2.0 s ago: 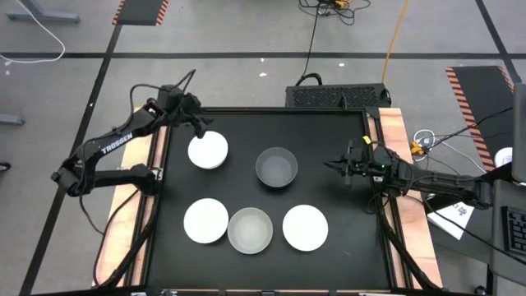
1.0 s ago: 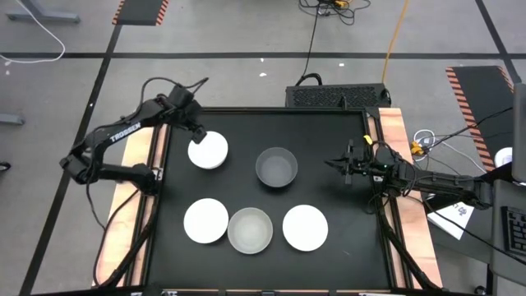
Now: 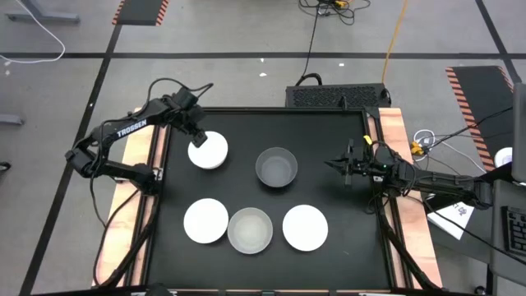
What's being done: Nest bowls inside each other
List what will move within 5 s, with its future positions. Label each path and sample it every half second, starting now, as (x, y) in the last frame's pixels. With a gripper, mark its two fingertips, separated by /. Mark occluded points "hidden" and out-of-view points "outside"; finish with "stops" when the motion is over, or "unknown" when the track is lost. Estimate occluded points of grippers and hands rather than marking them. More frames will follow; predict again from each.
white bowl: (208, 150) (208, 150) (208, 150) (208, 150) (208, 149) (207, 148) (207, 147) (205, 149) (205, 148) (201, 159) (198, 165)
left gripper: (202, 132)/(196, 141) (201, 134)/(196, 141) (200, 135)/(197, 140) (199, 136)/(197, 139) (198, 136)/(197, 137) (197, 134)/(197, 136) (195, 133)/(195, 134) (193, 134)/(192, 136) (195, 131)/(194, 132) (192, 140)/(191, 141) (189, 145)/(189, 146)

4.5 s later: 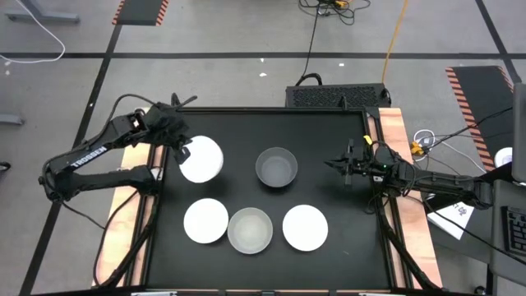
white bowl: (201, 159) (198, 165) (196, 172) (205, 180) (216, 183) (218, 180) (223, 175) (232, 167) (244, 160) (262, 151) (271, 149)
left gripper: (192, 140)/(191, 141) (189, 145)/(189, 146) (187, 150)/(187, 151) (198, 159)/(198, 160) (207, 162)/(207, 164) (208, 158)/(208, 160) (212, 153)/(212, 155) (221, 145)/(221, 146) (236, 136)/(236, 138) (257, 129)/(257, 131) (269, 128)/(268, 130)

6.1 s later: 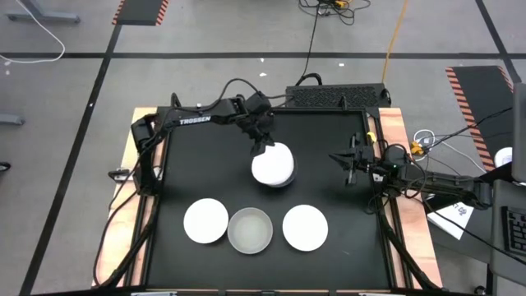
white bowl: (273, 164) (267, 164) (263, 167) (260, 171) stops
dark gray bowl: (276, 167) (268, 166) (263, 169) (260, 173) (260, 177) stops
left gripper: (274, 145)/(273, 146) (265, 145)/(265, 147) (260, 148)/(260, 150) (257, 152)/(257, 154) (257, 155)/(257, 157) (257, 154)/(257, 159) (258, 151)/(257, 161) (251, 144)/(249, 156) (234, 138)/(234, 152) (216, 134)/(218, 148) (202, 135)/(203, 147)

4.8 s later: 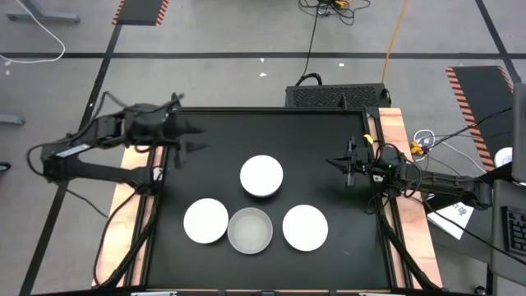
left gripper: (205, 131)/(208, 146) (196, 142)/(196, 148) (197, 153)/(197, 155) (198, 164)/(198, 165) (204, 171)/(204, 173) (207, 176)/(207, 178) stops
right gripper: (325, 160)/(325, 161) (325, 160)/(325, 161) (325, 160)/(325, 161) (325, 160)/(325, 161) (325, 160)/(325, 161) (325, 160)/(325, 161) (325, 160)/(325, 161) (330, 155)/(330, 161) (321, 158)/(324, 172) (316, 180)/(325, 190) (312, 196)/(324, 203)

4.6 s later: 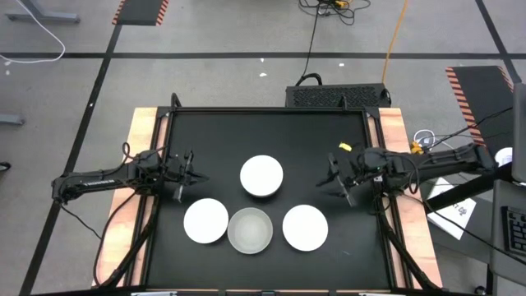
right gripper: (316, 186)/(326, 194) (311, 198)/(324, 205) (311, 200)/(324, 208) (312, 205)/(324, 208) (313, 210)/(325, 209) (314, 213)/(325, 209) (314, 215)/(323, 208) (314, 215)/(322, 208) (314, 214)/(320, 209) (315, 211)/(320, 207) (316, 208)/(319, 205)

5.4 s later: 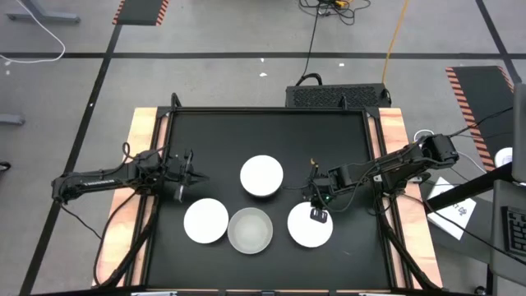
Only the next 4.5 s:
white bowl: (310, 224) (310, 224) (304, 217) (306, 206) (314, 191) (317, 186) (315, 186) (306, 183) (292, 174) (280, 163)
right gripper: (316, 206)/(318, 204) (316, 205)/(317, 203) (309, 197)/(311, 195) (308, 184)/(309, 183) (317, 170)/(318, 169) (320, 168)/(321, 166) (318, 167)/(318, 166) (307, 163)/(308, 161) (292, 156)/(292, 155) (278, 145)/(278, 143)

